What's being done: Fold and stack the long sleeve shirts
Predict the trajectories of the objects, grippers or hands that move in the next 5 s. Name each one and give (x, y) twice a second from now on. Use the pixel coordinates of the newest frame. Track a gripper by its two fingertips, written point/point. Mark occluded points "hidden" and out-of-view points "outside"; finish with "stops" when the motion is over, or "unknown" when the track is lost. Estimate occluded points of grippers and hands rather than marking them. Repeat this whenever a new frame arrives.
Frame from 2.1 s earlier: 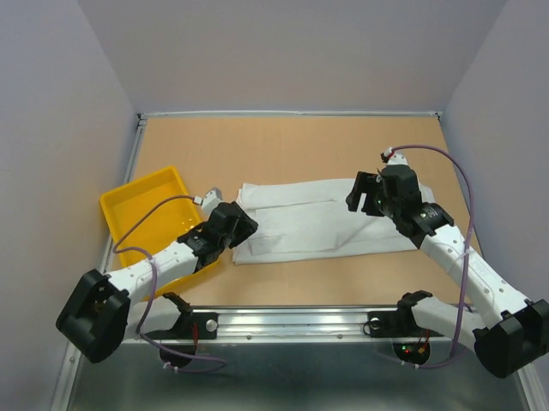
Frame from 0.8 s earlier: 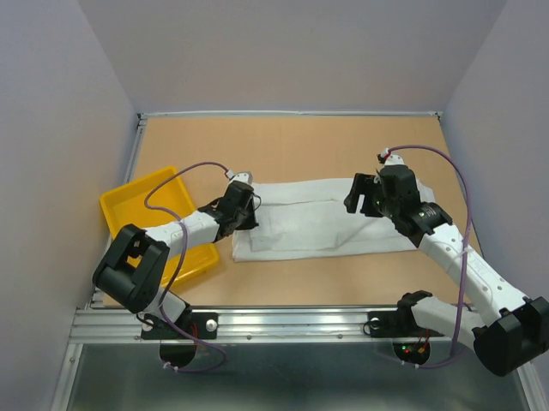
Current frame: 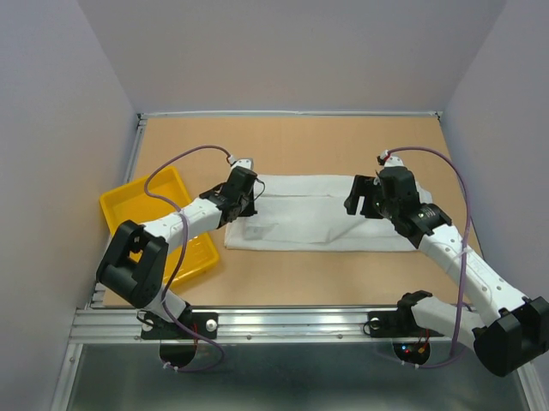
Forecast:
robot's left gripper: (247, 207)/(250, 207) (247, 208)/(247, 208) (250, 189)/(250, 189) (236, 179)/(256, 179) (264, 191)/(276, 190) (261, 198)/(270, 196) (260, 198)/(269, 196) (249, 195)/(265, 193) (250, 199)/(264, 197) (249, 202)/(262, 199) (240, 174)/(255, 173)
robot's right gripper: (347, 202)/(370, 204) (347, 201)/(370, 204) (347, 203)/(371, 206) (335, 204)/(356, 208) (310, 213)/(324, 218) (338, 211)/(347, 219) (380, 189)/(384, 202) (383, 169)/(392, 180) (361, 178)/(368, 189) (383, 166)/(390, 178) (359, 187)/(368, 194)

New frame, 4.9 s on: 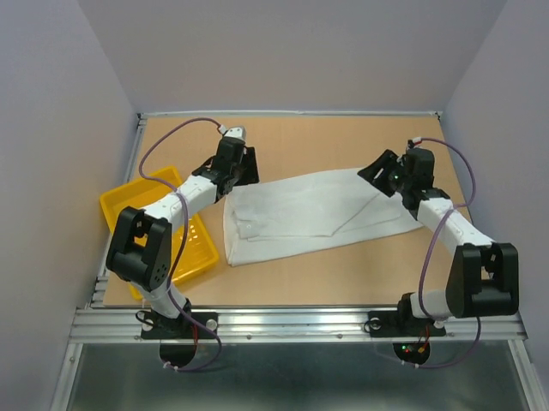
white long sleeve shirt: (323, 213) (323, 214) (319, 205) (315, 201) (311, 198) (314, 197) (319, 198) stops
robot's left gripper: (240, 177)/(256, 175) (242, 192)/(255, 191) (243, 215)/(255, 213) (249, 243)/(266, 240) (240, 218)/(255, 217) (243, 232)/(254, 231) (261, 255)/(272, 253) (252, 254)/(276, 248) (264, 258)/(275, 255) (271, 258)/(283, 256) (273, 258)/(285, 256)
robot's right gripper: (361, 173)/(372, 181) (365, 219)/(370, 223) (365, 193)/(369, 195) (336, 153)/(345, 154) (311, 202)/(322, 202) (314, 225)/(324, 225) (339, 215)/(350, 216) (344, 202)/(367, 207) (344, 226)/(353, 229) (341, 241)/(350, 244) (338, 248)/(341, 249)

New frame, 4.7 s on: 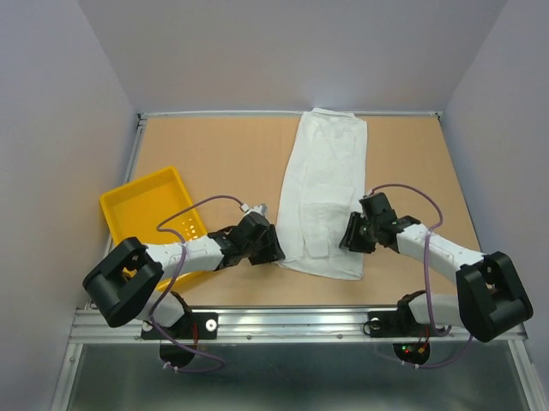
white long sleeve shirt: (323, 198) (323, 198) (323, 198) (323, 198) (323, 198) (323, 191) (320, 179) (318, 168) stops
robot's left gripper: (273, 258)/(284, 256) (274, 259)/(286, 257) (274, 259)/(287, 257) (264, 256)/(289, 251) (274, 256)/(286, 253) (279, 264)/(279, 264) (278, 227)/(278, 227) (284, 178)/(284, 178) (289, 163)/(289, 163) (294, 157)/(296, 156) (278, 144)/(301, 141)
robot's right gripper: (339, 246)/(347, 249) (339, 250)/(339, 250) (334, 257)/(341, 259) (342, 252)/(361, 260) (352, 263)/(367, 272) (352, 274)/(352, 274) (350, 238)/(350, 238) (354, 186)/(354, 186) (356, 175)/(356, 175) (354, 177)/(357, 178) (350, 146)/(370, 151)

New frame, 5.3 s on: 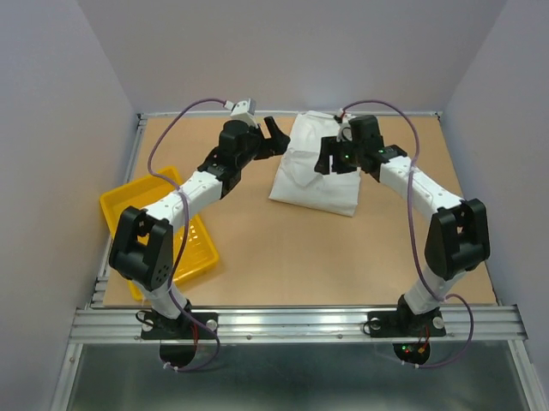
white long sleeve shirt: (318, 164) (318, 164) (318, 164) (318, 164) (318, 164) (318, 164) (318, 164) (318, 164) (323, 164) (338, 161) (338, 161)
robot's left gripper: (266, 143)/(288, 139) (251, 174)/(273, 168) (247, 171)/(269, 164) (251, 173)/(273, 168) (286, 168)/(294, 166) (296, 162)/(307, 160) (279, 147)/(301, 144) (285, 181)/(305, 176) (286, 187)/(304, 180) (282, 189)/(299, 181) (263, 181)/(284, 174)
robot's right gripper: (314, 169)/(330, 167) (285, 194)/(297, 189) (289, 175)/(304, 170) (315, 149)/(332, 148) (315, 176)/(326, 178) (312, 183)/(321, 184) (308, 189)/(317, 191) (298, 188)/(304, 191) (313, 201)/(317, 204) (342, 194)/(346, 199) (322, 183)/(331, 184)

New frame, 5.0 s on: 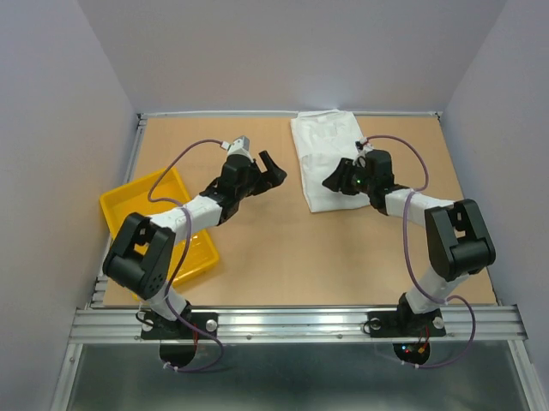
white long sleeve shirt: (338, 161) (334, 165) (302, 206) (301, 205) (300, 203) (297, 202) stops
robot's left gripper: (263, 181)/(284, 173) (240, 186)/(262, 179) (240, 203)/(262, 198) (256, 208)/(274, 204) (261, 205)/(265, 204) (255, 201)/(259, 200) (255, 200)/(258, 199) (255, 200)/(258, 199) (254, 200)/(257, 199) (244, 205)/(257, 199) (259, 200)/(271, 195)
robot's right gripper: (322, 183)/(331, 184) (297, 205)/(307, 203) (272, 241)/(285, 235) (306, 203)/(325, 202) (311, 224)/(327, 225) (312, 235)/(322, 239) (322, 237)/(328, 242) (309, 192)/(316, 196) (316, 188)/(322, 194) (333, 176)/(338, 180) (325, 214)/(331, 219)

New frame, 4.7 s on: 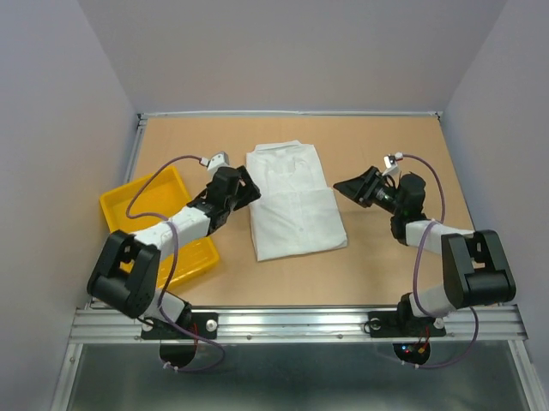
robot's left gripper: (238, 198)/(258, 189) (265, 223)/(272, 220) (248, 240)/(254, 236) (246, 235)/(262, 226) (260, 228)/(260, 228) (257, 222)/(265, 221) (245, 236)/(268, 228) (260, 193)/(283, 190) (269, 181)/(286, 180) (259, 207)/(273, 202) (273, 236)/(294, 232)
robot's right gripper: (333, 186)/(338, 190) (322, 223)/(328, 228) (326, 235)/(334, 240) (340, 225)/(352, 229) (344, 238)/(348, 240) (342, 243)/(345, 244) (341, 242)/(354, 246) (339, 242)/(351, 247) (321, 244)/(329, 247) (345, 212)/(353, 216) (347, 178)/(362, 184)

